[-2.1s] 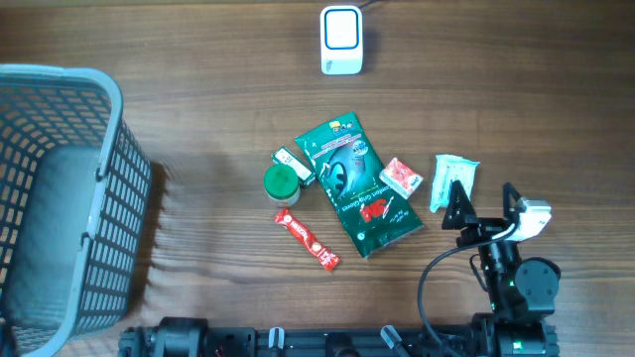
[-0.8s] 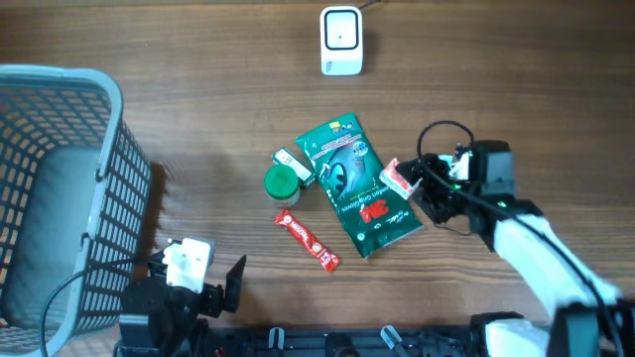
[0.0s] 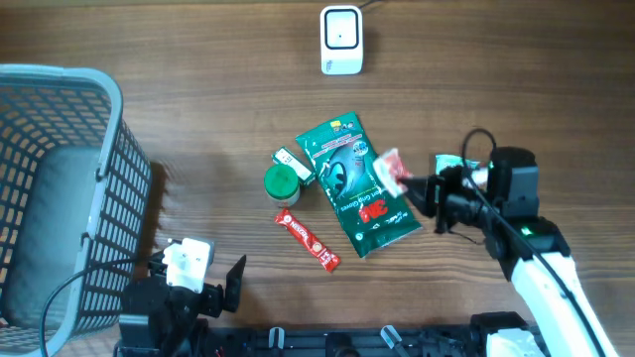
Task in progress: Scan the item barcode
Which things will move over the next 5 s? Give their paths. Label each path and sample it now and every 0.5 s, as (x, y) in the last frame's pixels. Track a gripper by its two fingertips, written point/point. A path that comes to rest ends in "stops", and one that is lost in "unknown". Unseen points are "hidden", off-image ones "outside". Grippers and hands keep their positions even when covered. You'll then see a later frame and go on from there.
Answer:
small red and white packet: (391, 172) (377, 193) (407, 188) (416, 196) (411, 213) (408, 233) (406, 243) (405, 234) (406, 227) (405, 226) (391, 253)
robot's right gripper: (401, 184)/(401, 186) (386, 206)/(386, 208) (399, 204)/(399, 205) (421, 209)/(421, 210) (419, 218)/(419, 218) (414, 238)/(414, 238) (414, 246)/(414, 246) (415, 233)/(415, 233) (413, 235)/(414, 234) (426, 213)/(425, 219) (426, 212)/(424, 218)

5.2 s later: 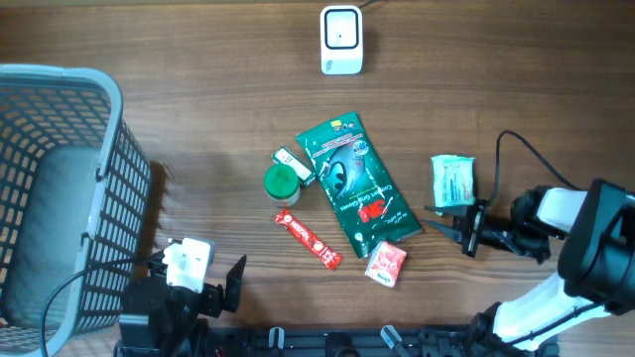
small red and white packet: (386, 264) (386, 264) (386, 264) (386, 265) (386, 266) (377, 271) (350, 277) (338, 244) (335, 192) (325, 78) (448, 69)
robot's right gripper: (426, 209)/(423, 219) (431, 207)/(430, 216) (491, 214)/(527, 256) (382, 217)/(431, 231) (368, 250)/(399, 256) (376, 258)/(401, 264) (348, 275)/(350, 276) (327, 245)/(328, 247) (374, 186)/(375, 188) (332, 31)/(333, 33) (378, 35)/(379, 36)

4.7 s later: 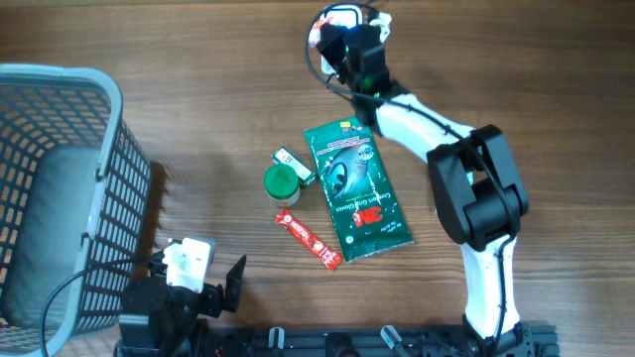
small red and white packet: (321, 32) (533, 93) (613, 203) (613, 203) (613, 203) hidden hidden hidden hidden (613, 203) (613, 203)
light teal wipes packet: (453, 183) (453, 183) (453, 183) (442, 187) (430, 190) (427, 184) (430, 171) (457, 151) (474, 110) (402, 68) (395, 59)
robot's right gripper: (326, 27)/(327, 28) (554, 88)/(555, 90) (611, 146)/(624, 196) (459, 160)/(496, 195) (452, 201)/(454, 203) (413, 210)/(413, 212) (417, 156)/(417, 157) (465, 141)/(465, 142) (495, 103)/(493, 106) (399, 98)/(399, 97) (400, 102)/(400, 98)

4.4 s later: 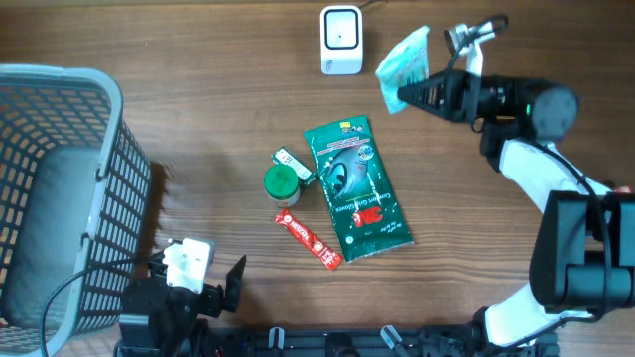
small red and white packet: (613, 203) (613, 203) (613, 203) (613, 203) (613, 203) (613, 203) (613, 203) (619, 208) (626, 215) stops
light teal wipes packet: (404, 69) (397, 61) (390, 52) (383, 44) (351, 17) (394, 49) (587, 176) (595, 176) (601, 176) stops
robot's right gripper: (400, 94)/(400, 94) (401, 87)/(402, 83) (404, 123)/(404, 119) (380, 64)/(381, 65) (345, 28)/(346, 30) (403, 68)/(404, 69) (584, 182)/(590, 195) (623, 173)/(623, 173) (571, 200)/(571, 201) (439, 145)/(461, 158) (302, 163)/(341, 178)

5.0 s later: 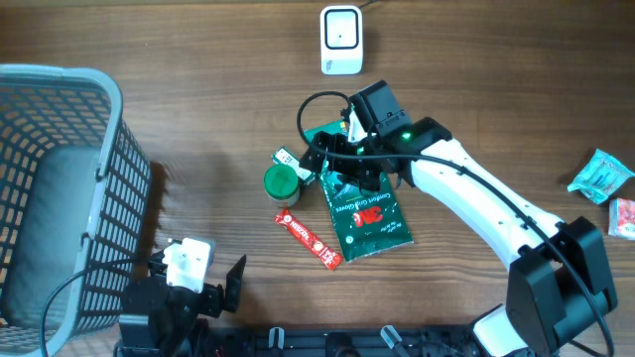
jar with green lid: (282, 184) (282, 185) (282, 186) (294, 195) (314, 208) (316, 208) (316, 208) (319, 206) (323, 203) stops
robot's right gripper: (302, 163)/(341, 178) (278, 149)/(313, 186) (269, 161)/(306, 192) (270, 178)/(298, 195) (298, 201)/(344, 184) (292, 167)/(327, 202) (306, 190)/(333, 225) (297, 196)/(327, 212) (293, 196)/(340, 181) (310, 171)/(364, 175) (371, 150)/(429, 176)

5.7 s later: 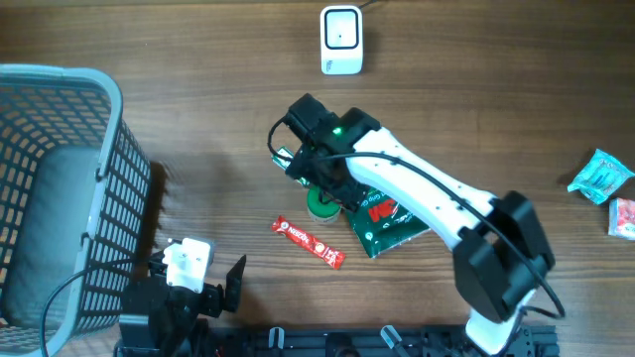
jar with green lid: (324, 202) (336, 205) (349, 209) (363, 210) (387, 202) (365, 68) (349, 24) (347, 24) (558, 99) (582, 143) (582, 141)
robot's right gripper: (302, 177)/(345, 202) (307, 201)/(343, 219) (320, 214)/(350, 226) (337, 212)/(365, 227) (363, 198)/(395, 207) (355, 65)/(387, 70) (330, 7)/(362, 8) (335, 22)/(366, 26) (552, 87)/(577, 112) (573, 113)/(603, 152) (462, 72)/(506, 102)

